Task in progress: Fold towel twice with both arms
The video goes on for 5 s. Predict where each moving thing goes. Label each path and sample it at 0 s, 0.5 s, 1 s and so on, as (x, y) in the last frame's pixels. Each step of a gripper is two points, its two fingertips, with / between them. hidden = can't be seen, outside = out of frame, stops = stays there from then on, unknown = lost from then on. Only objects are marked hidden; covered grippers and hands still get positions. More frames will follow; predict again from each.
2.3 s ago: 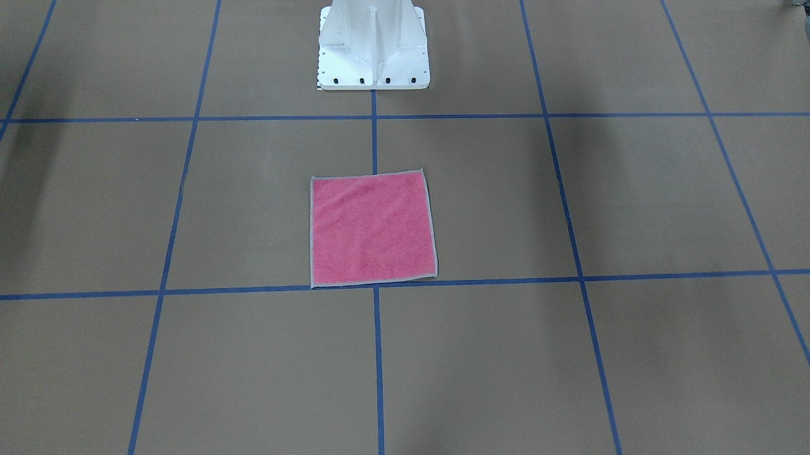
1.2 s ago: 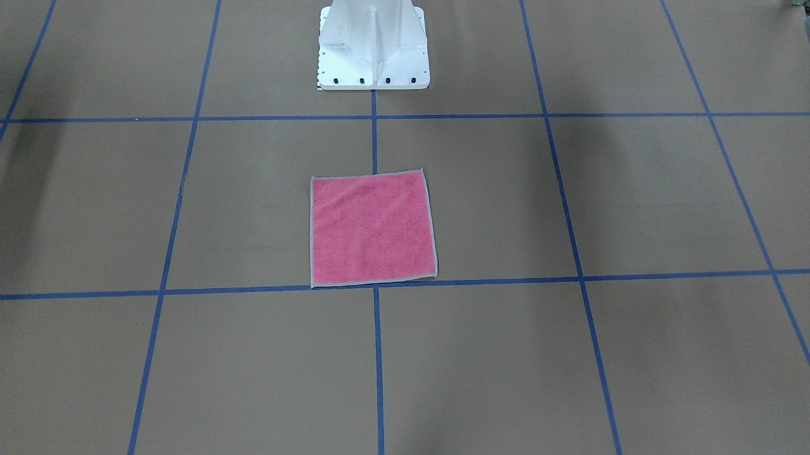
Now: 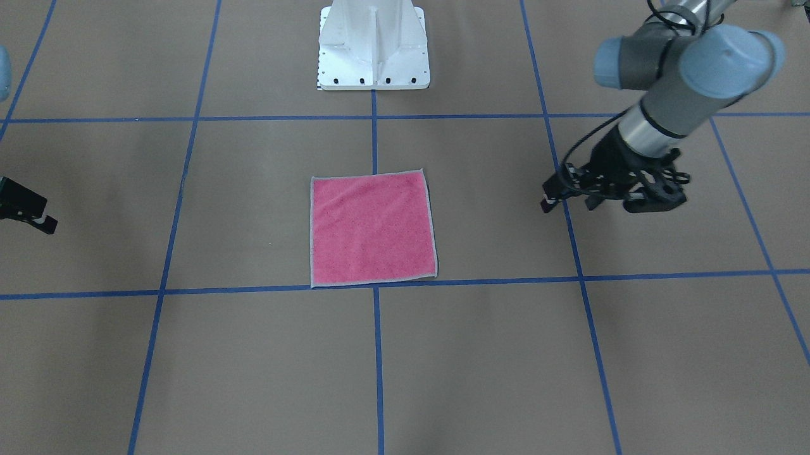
robot's left gripper: (588, 207)/(547, 209) (495, 186)/(460, 193) (452, 171)/(418, 178) (439, 173)/(406, 179) (432, 178)/(405, 183) (427, 175)/(403, 179) (424, 172)/(404, 176) (420, 173)/(405, 175) (415, 175)/(411, 175) stops
robot's right gripper: (53, 230)/outside (171, 220)/(129, 222) (254, 199)/(217, 200) (279, 184)/(244, 186) (292, 176)/(256, 178) (302, 172)/(266, 176) (307, 169)/(271, 173) (313, 165)/(277, 169) (319, 165)/(285, 169) (327, 171)/(295, 173) (330, 175)/(302, 177)

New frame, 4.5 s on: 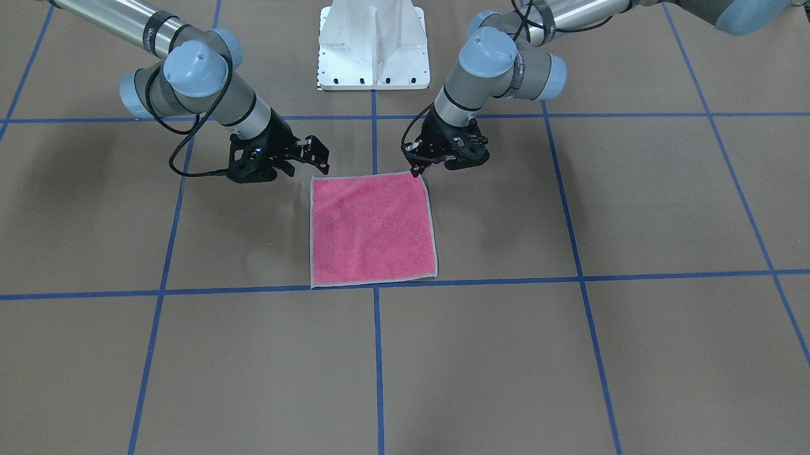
robot's left gripper: (414, 174)/(413, 174) (413, 174)/(412, 174) (413, 174)/(412, 174) (413, 174)/(413, 174) (413, 174)/(413, 174) (413, 174)/(413, 174) (413, 174)/(413, 175) (414, 175)/(413, 175) (413, 175)/(413, 175) (413, 177)/(413, 178) (420, 191)/(419, 191)
robot's right gripper: (328, 171)/(296, 174) (330, 175)/(302, 177) (328, 174)/(309, 175) (327, 174)/(310, 175) (325, 176)/(308, 176) (323, 177)/(307, 177) (324, 179)/(307, 179) (323, 177)/(314, 177) (318, 177)/(318, 177) (318, 179)/(318, 179) (311, 190)/(311, 190)

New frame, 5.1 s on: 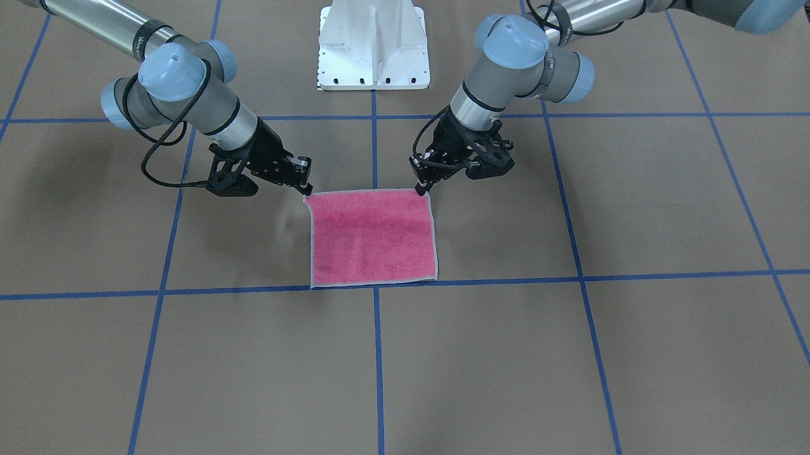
pink and grey towel: (372, 236) (372, 244) (372, 252) stops
robot's left gripper: (420, 193)/(419, 193) (420, 207)/(419, 207) (429, 220)/(428, 220) (426, 232)/(425, 232) (426, 238)/(426, 238) (428, 240)/(427, 240) (434, 241)/(424, 245) (452, 239)/(419, 250) (451, 236)/(418, 249) (441, 225)/(412, 242) (432, 219)/(404, 235)
robot's right gripper: (311, 192)/(311, 192) (309, 209)/(309, 209) (306, 236)/(306, 236) (310, 251)/(310, 251) (312, 254)/(312, 254) (312, 259)/(312, 259) (316, 264)/(306, 262) (329, 264)/(295, 258) (333, 258)/(296, 254) (329, 253)/(292, 251) (328, 243)/(291, 242)

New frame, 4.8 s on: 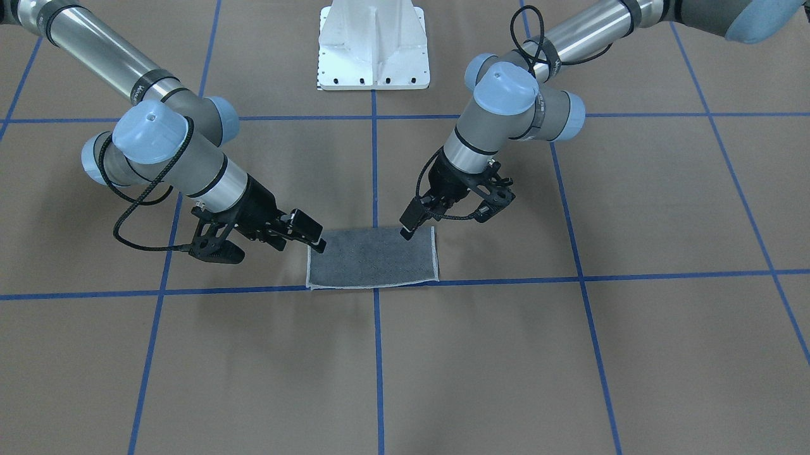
pink and grey towel: (372, 258) (372, 258) (372, 258) (372, 258) (372, 258) (372, 258) (372, 258) (372, 258) (367, 255) (352, 246) (337, 237)
robot's right gripper: (324, 250)/(287, 249) (331, 234)/(296, 232) (331, 232)/(297, 229) (330, 239)/(296, 235) (329, 243)/(297, 239) (331, 245)/(304, 241) (332, 249)/(308, 245) (319, 251)/(317, 251) (301, 252)/(300, 252) (273, 243)/(273, 243) (294, 208)/(294, 207)

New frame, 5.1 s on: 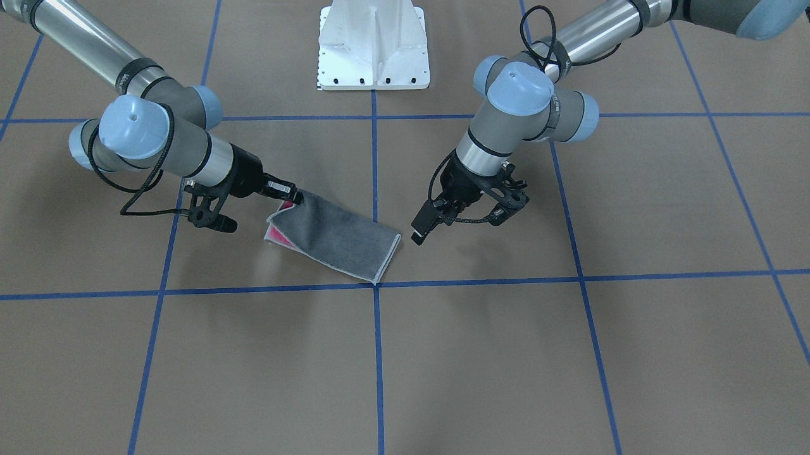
pink and grey towel: (334, 235) (349, 209) (361, 197) (373, 187) (380, 181) stops
robot's left gripper: (444, 224)/(417, 241) (453, 229)/(425, 246) (455, 230)/(427, 247) (456, 230)/(429, 247) (458, 230)/(431, 247) (457, 218)/(429, 234) (439, 182)/(412, 196) (423, 142)/(397, 151) (417, 129)/(390, 137) stops
robot's right gripper: (301, 200)/(301, 200) (335, 162)/(334, 162) (363, 145)/(363, 145) (390, 134)/(390, 134) (401, 137)/(385, 134) (370, 164)/(337, 158) (335, 199)/(301, 195) (304, 228)/(269, 225) (298, 234)/(263, 231) stops

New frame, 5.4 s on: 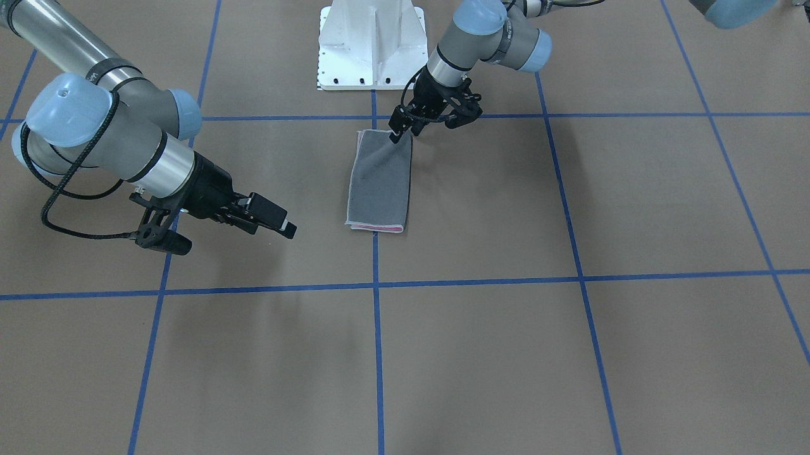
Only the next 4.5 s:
pink and grey towel: (380, 181) (380, 181) (380, 181) (379, 180) (379, 180) (377, 188) (375, 198) (374, 208) stops
robot's left gripper: (412, 134)/(392, 141) (406, 137)/(395, 140) (404, 137)/(397, 140) (398, 135)/(397, 135) (390, 133)/(390, 133) (389, 147)/(389, 148) (380, 169)/(380, 169) (370, 187)/(369, 188) (377, 210)/(376, 210) (385, 227)/(384, 227)

